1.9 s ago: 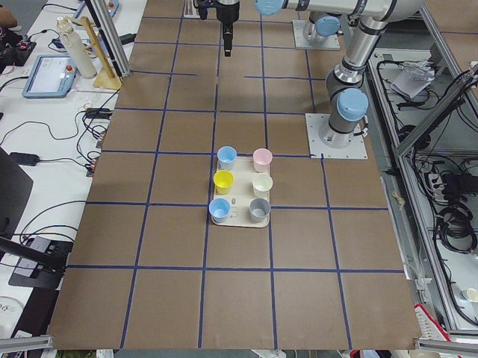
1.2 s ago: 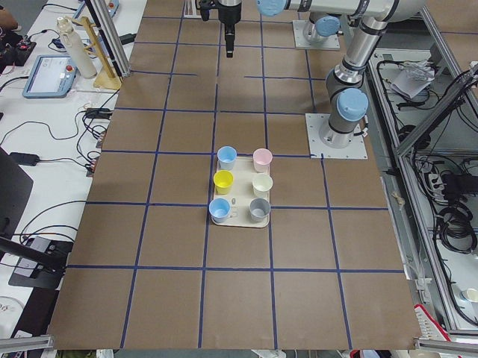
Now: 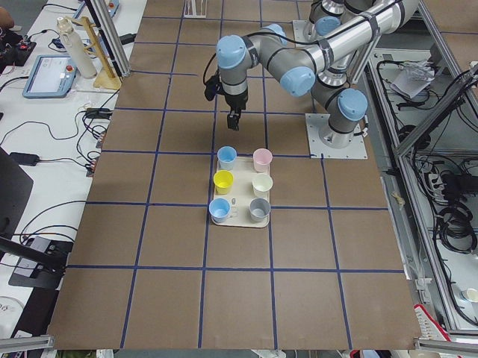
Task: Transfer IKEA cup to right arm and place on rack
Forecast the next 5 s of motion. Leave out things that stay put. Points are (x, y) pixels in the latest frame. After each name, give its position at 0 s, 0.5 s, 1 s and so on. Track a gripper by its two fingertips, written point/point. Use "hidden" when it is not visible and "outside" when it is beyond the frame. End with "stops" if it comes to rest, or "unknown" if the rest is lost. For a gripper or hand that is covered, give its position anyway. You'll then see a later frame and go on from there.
robot gripper: (235, 130)/(237, 122) (240, 155)/(244, 145) (245, 176)/(251, 165) (248, 187)/(256, 176) (251, 193)/(259, 181) (252, 194)/(261, 181) (253, 193)/(262, 181) (253, 190)/(259, 182) (248, 168)/(254, 159) (243, 147)/(250, 137) (240, 134)/(247, 125)

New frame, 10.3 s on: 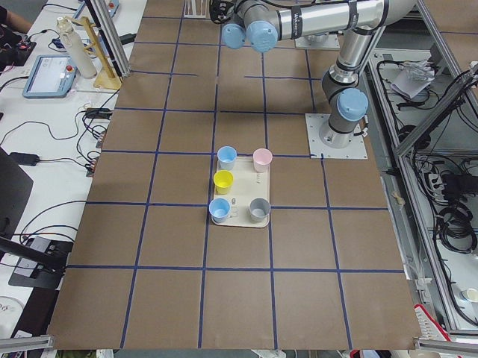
robot gripper: outside outside (232, 48)/(233, 40) (222, 61)/(224, 54) (221, 59)/(222, 52) (219, 58)/(221, 51) (219, 58)/(220, 51) (218, 60)/(219, 54) (220, 61)/(221, 54) stops

